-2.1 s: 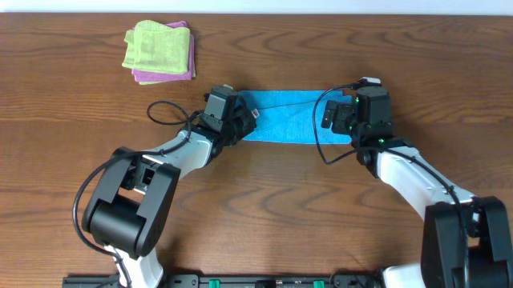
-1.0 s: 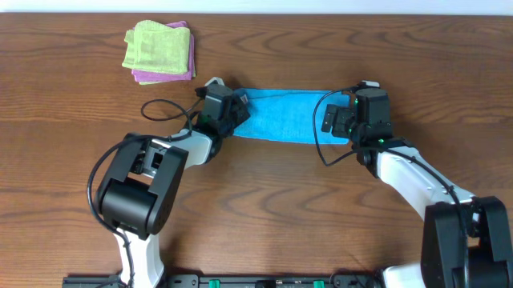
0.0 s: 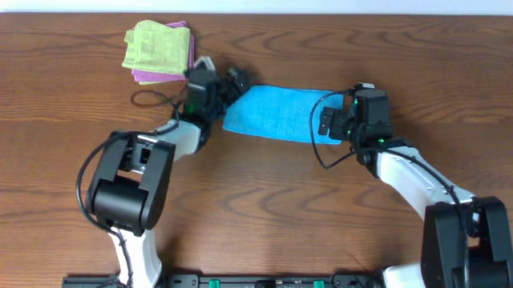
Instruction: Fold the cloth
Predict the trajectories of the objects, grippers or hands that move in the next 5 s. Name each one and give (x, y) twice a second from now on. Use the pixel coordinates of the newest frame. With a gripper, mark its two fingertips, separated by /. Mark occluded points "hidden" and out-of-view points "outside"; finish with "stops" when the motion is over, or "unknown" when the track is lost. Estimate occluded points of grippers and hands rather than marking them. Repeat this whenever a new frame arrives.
robot's left gripper: (227, 89)/(248, 72) (222, 83)/(248, 68) (244, 99)/(272, 88) (239, 87)/(266, 77) (241, 93)/(267, 84) (243, 86)/(269, 76) (217, 87)/(246, 77) (233, 73)/(266, 68) (247, 89)/(247, 89) (246, 107)/(246, 107) (246, 125)/(247, 125)
robot's right gripper: (322, 114)/(357, 118) (319, 118)/(353, 122) (319, 122)/(353, 126) (315, 123)/(349, 127) (315, 123)/(348, 127) (315, 123)/(348, 126) (315, 123)/(348, 126) (317, 122)/(351, 126) (318, 126)/(351, 130) (318, 126)/(351, 130) (323, 123)/(358, 127)

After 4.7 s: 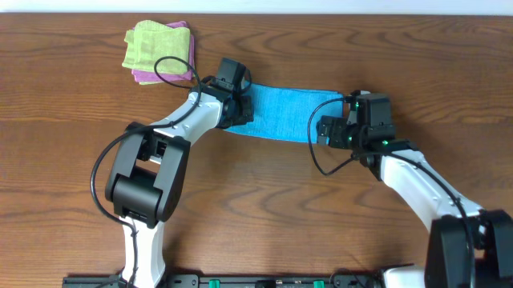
blue cloth: (284, 114) (289, 119) (289, 119) (289, 118) (288, 118) (288, 120) (287, 118) (279, 117) (273, 118) (270, 118) (265, 118)
robot's left gripper: (244, 116)/(245, 116) (250, 130)/(251, 130) (251, 129)/(252, 129) (252, 127)/(253, 127) (252, 127)/(253, 127) (253, 125)/(254, 125) (253, 125)/(254, 125) (253, 125)/(254, 125) (250, 128)/(252, 128) (235, 118)/(268, 116) (168, 111)/(206, 104)
robot's right gripper: (318, 124)/(352, 128) (329, 133)/(365, 138) (336, 135)/(369, 140) (327, 119)/(359, 122) (323, 117)/(336, 118) (328, 124)/(328, 124) (328, 113)/(328, 113) (303, 112)/(303, 112) (292, 104)/(292, 104) (288, 106)/(288, 106) (273, 107)/(273, 107)

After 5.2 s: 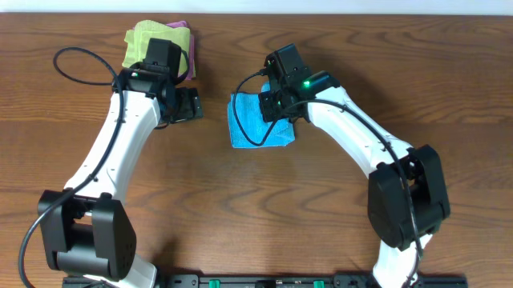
blue cloth: (262, 118) (257, 118) (255, 118) (254, 118) stops
robot's left gripper: (155, 116)/(192, 109) (127, 117)/(165, 106) (126, 114)/(163, 104) (126, 112)/(164, 103) (126, 110)/(164, 101) (135, 110)/(172, 102) (194, 113)/(229, 112) (226, 121)/(261, 124) (239, 142)/(274, 135) (237, 143)/(271, 131) (236, 143)/(271, 130)
robot's right gripper: (269, 108)/(269, 108) (254, 103)/(254, 103) (251, 108)/(251, 108) (248, 115)/(248, 115) (238, 117)/(257, 111) (231, 119)/(265, 110) (267, 110)/(301, 110) (344, 90)/(382, 95) (363, 170)/(405, 171) (369, 191)/(413, 193) (369, 191)/(413, 193)

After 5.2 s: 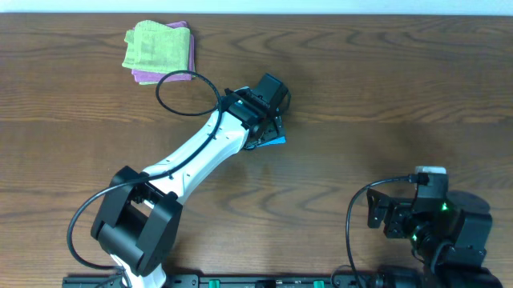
blue cloth: (250, 118) (250, 118) (250, 118) (250, 118) (250, 118) (250, 118) (250, 118) (250, 117) (249, 115) (243, 107) (214, 85)
robot's left gripper: (238, 141)/(272, 129) (237, 141)/(272, 129) (238, 141)/(272, 130) (239, 142)/(274, 131) (238, 144)/(271, 126) (275, 151)/(290, 118) (251, 162)/(259, 132) (247, 156)/(251, 125) (250, 138)/(251, 121) (249, 128)/(249, 127) (240, 96)/(240, 96)
robot's right gripper: (369, 191)/(413, 193) (362, 207)/(403, 208) (357, 208)/(397, 209) stops

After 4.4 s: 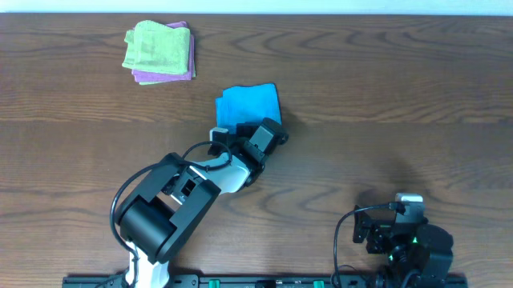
blue cloth: (248, 111) (220, 89) (191, 68) (168, 44) (154, 17) (155, 13) (163, 30) (159, 28) (159, 33) (159, 38) (155, 43)
robot's left gripper: (249, 128)/(249, 128) (244, 104)/(244, 103) (211, 77)/(211, 76) (153, 15)/(153, 14) (145, 3)/(146, 2) outside (162, 16)/(162, 15) (152, 7)/(152, 6) (155, 39)/(155, 39) (151, 26)/(151, 25) (155, 60)/(154, 24)

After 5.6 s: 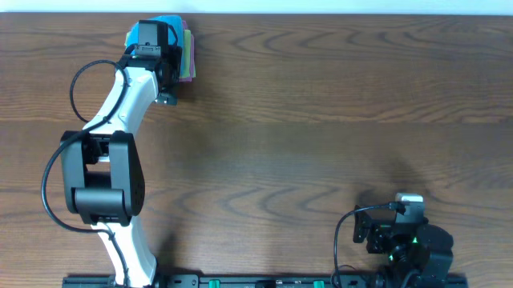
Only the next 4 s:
robot's left gripper: (168, 91)/(173, 56) (165, 60)/(167, 44) (165, 91)/(175, 56) (123, 110)/(156, 79) (103, 188)/(142, 167) (122, 200)/(161, 191) (131, 201)/(169, 197) stops

